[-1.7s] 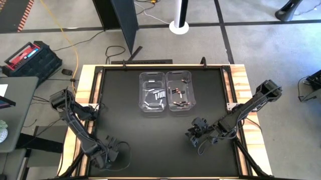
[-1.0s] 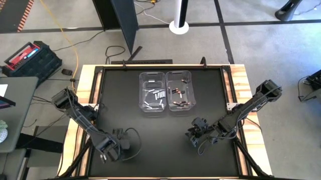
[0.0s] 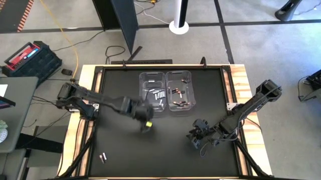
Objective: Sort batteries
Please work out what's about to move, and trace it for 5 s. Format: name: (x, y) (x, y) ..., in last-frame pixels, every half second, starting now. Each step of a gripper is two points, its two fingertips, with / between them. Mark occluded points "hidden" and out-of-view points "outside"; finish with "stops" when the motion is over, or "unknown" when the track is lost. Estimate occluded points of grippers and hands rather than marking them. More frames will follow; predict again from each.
left gripper: (144, 125)/(145, 123) (150, 100)/(152, 98) (152, 95)/(154, 94) (151, 97)/(156, 94) (147, 97)/(152, 94) (133, 102)/(137, 97) (114, 134)/(119, 131) (110, 154)/(115, 152) (108, 157)/(113, 155) (105, 158)/(111, 156) (103, 157)/(108, 155)
right gripper: (187, 136)/(190, 141) (184, 132)/(188, 137) (184, 130)/(187, 136) (184, 130)/(187, 136) (184, 130)/(187, 136) (184, 130)/(187, 136) (185, 133)/(188, 138) (185, 133)/(189, 139) (186, 134)/(189, 140) stops

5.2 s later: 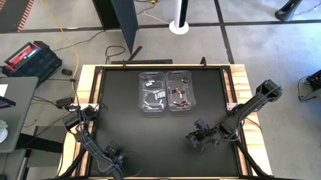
left gripper: (102, 157)/(108, 155) (103, 156)/(106, 156) (105, 156)/(108, 155) (109, 156)/(112, 154) (126, 137)/(129, 135) (143, 118)/(146, 116) (156, 99)/(159, 98) (154, 88)/(156, 86) (153, 92)/(155, 90) stops
right gripper: (186, 137)/(190, 142) (186, 137)/(190, 142) (186, 137)/(190, 142) (186, 138)/(190, 143) (189, 137)/(193, 142) (191, 137)/(195, 142) (193, 135)/(196, 140) (188, 130)/(191, 135) (185, 123)/(188, 129) stops

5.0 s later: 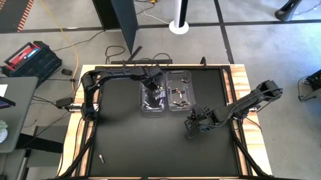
left gripper: (152, 93)/(157, 89) (145, 93)/(149, 89) (137, 113)/(140, 109) (129, 131)/(133, 127) (121, 142)/(125, 139) (111, 152)/(116, 149) (102, 160)/(108, 158) (99, 160)/(105, 158) (99, 159)/(105, 157) (99, 158)/(104, 157) (98, 157)/(103, 157)
right gripper: (185, 123)/(187, 128) (186, 126)/(189, 131) (189, 132)/(192, 137) (190, 134)/(193, 139) (190, 134)/(193, 139) (188, 131)/(191, 137) stops

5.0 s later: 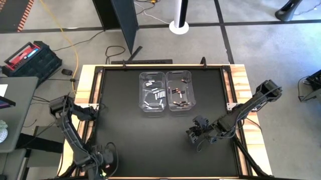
left gripper: (98, 157)/(103, 157) (98, 156)/(103, 157) (99, 156)/(102, 157) (99, 154)/(102, 156) (100, 151)/(103, 154) (102, 150)/(105, 154) (110, 152)/(114, 153) (115, 150)/(119, 151) (112, 150)/(117, 152) (101, 152)/(105, 156) (100, 152)/(103, 156)

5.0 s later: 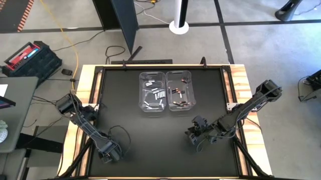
left gripper: (100, 152)/(103, 156) (101, 152)/(103, 156) (101, 152)/(103, 156) (105, 150)/(107, 153) (125, 143)/(128, 145) (145, 124)/(147, 125) (161, 101)/(163, 101) (175, 93)/(178, 92) (177, 95)/(179, 93) (177, 96)/(180, 92) (177, 94)/(181, 90)
right gripper: (185, 132)/(189, 138) (185, 132)/(189, 138) (185, 132)/(189, 138) (185, 133)/(189, 138) (185, 135)/(189, 140) (185, 134)/(189, 139) (183, 129)/(187, 135) (181, 120)/(183, 125) (181, 120)/(183, 125) (181, 120)/(183, 126) (183, 124)/(185, 129)

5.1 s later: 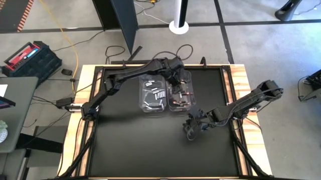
left gripper: (177, 93)/(181, 89) (172, 99)/(176, 95) (167, 105)/(170, 101) (156, 110)/(159, 106) (144, 110)/(145, 106) (138, 111)/(138, 106) (131, 110)/(131, 105) (127, 111)/(127, 107) stops
right gripper: (183, 125)/(185, 130) (190, 125)/(193, 131) (198, 126)/(200, 131) (202, 125)/(205, 130) (198, 113)/(199, 118) (197, 107)/(198, 112) (198, 106)/(198, 111) (199, 105)/(200, 110) (199, 105)/(200, 111) (198, 107)/(198, 113) (196, 109)/(196, 115)

